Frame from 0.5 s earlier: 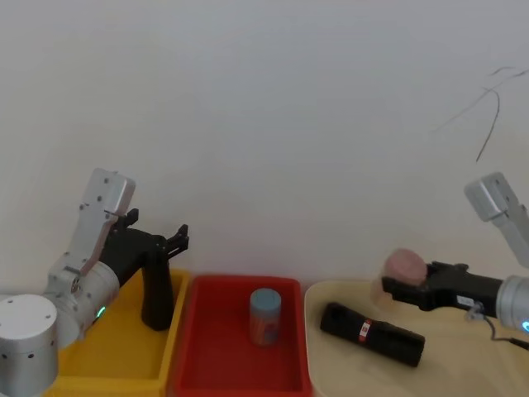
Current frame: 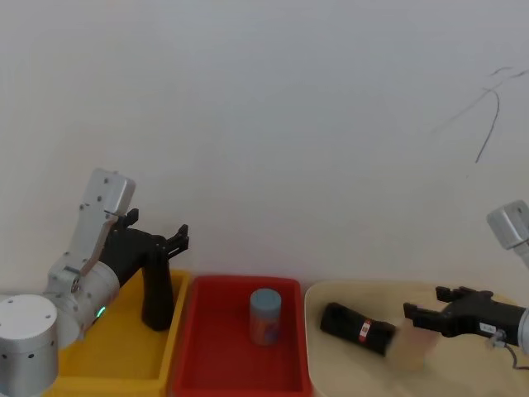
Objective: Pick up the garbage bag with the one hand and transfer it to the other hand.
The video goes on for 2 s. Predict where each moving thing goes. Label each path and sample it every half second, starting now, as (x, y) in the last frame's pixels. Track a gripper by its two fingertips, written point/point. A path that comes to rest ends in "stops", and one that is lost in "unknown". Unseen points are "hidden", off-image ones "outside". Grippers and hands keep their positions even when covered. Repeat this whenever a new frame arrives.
pink-lidded toothpick jar: (412, 344) (359, 371) stops
right gripper: (405, 309)/(437, 292) (409, 318)/(450, 299) (410, 306)/(453, 286) (410, 290)/(459, 273) (403, 294)/(454, 278)

